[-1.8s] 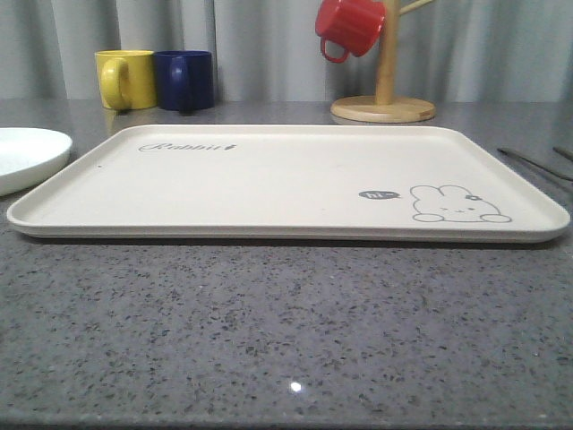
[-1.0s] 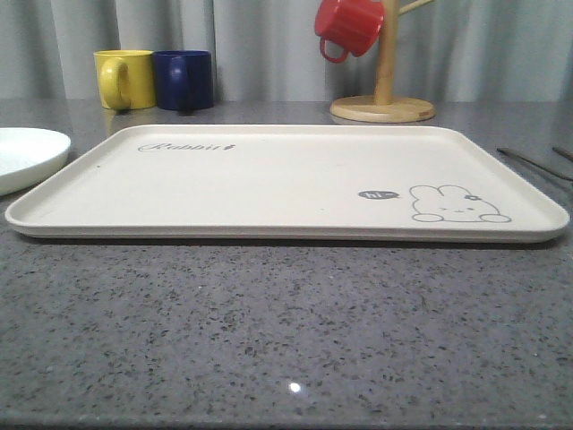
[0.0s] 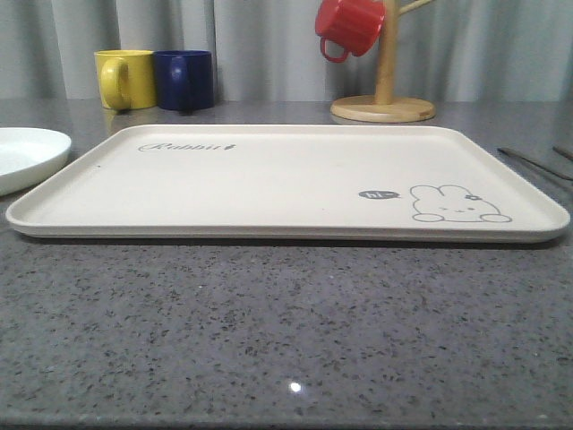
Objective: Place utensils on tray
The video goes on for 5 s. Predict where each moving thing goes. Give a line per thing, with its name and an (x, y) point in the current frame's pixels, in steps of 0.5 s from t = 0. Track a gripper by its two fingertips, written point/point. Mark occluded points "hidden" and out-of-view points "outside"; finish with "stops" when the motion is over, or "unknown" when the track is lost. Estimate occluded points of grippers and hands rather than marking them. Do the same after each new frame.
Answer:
white plate: (29, 159) (29, 159) (29, 159) (29, 159) (29, 157) (29, 155) (29, 134) (47, 63) (138, 88) (180, 144) (191, 162)
robot's left gripper: outside outside outside outside outside outside outside outside outside (69, 67)/(71, 66) (75, 89)/(82, 87)

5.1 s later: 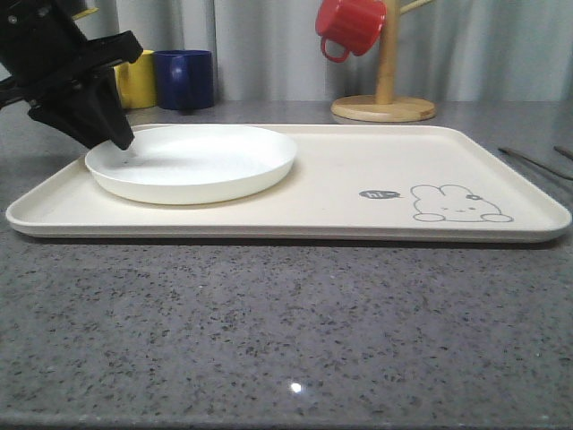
robot's left gripper: (71, 88)/(89, 83) (46, 0)/outside outside outside outside outside stops
robot's right gripper: outside outside outside outside outside outside outside outside outside (551, 83)/outside (526, 151)/(571, 154)

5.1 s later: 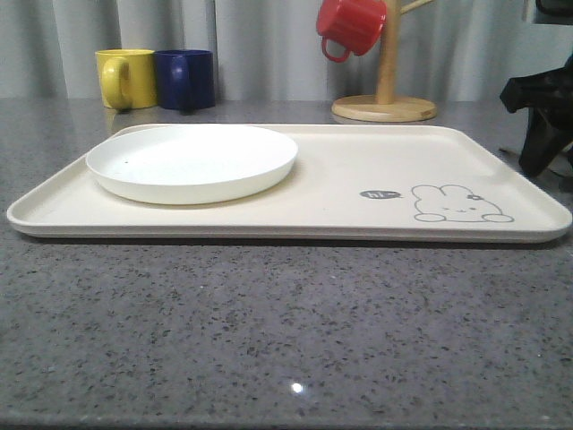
metal fork: (539, 165) (537, 161) (517, 80) (447, 121) (378, 163) (364, 177) stops
robot's right gripper: (523, 153)/(568, 155) (541, 153)/(548, 153) (488, 62)/(494, 63) (391, 86)/(397, 87) (336, 128)/(343, 129) (335, 144)/(345, 146) (323, 125)/(362, 132) (445, 55)/(488, 56) (566, 117)/outside outside outside

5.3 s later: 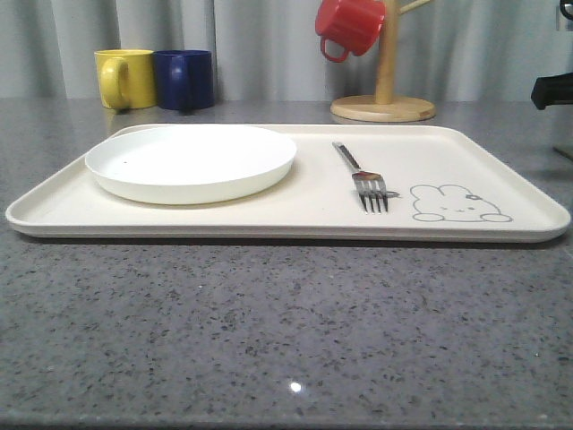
pair of metal chopsticks: (565, 153) (555, 115) (501, 121) (443, 161) (424, 182) (419, 185) stops
robot's right gripper: outside outside (486, 77)/(497, 78) (404, 119)/(413, 121) (396, 148)/(406, 150) (381, 142)/(415, 150) (471, 71)/(512, 77) outside outside outside outside

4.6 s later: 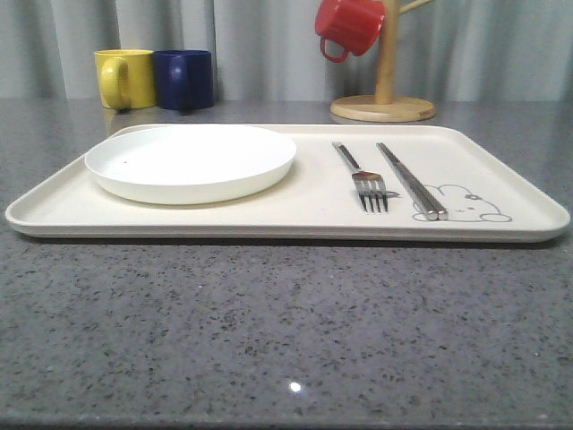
metal spoon: hidden hidden hidden (539, 74) (491, 167) (479, 186) stops
robot's right gripper: outside outside outside (531, 63)/(539, 64) (445, 133)/(451, 134) (439, 148)/(450, 150) (434, 134)/(459, 139) (540, 25)/(571, 29) outside outside outside

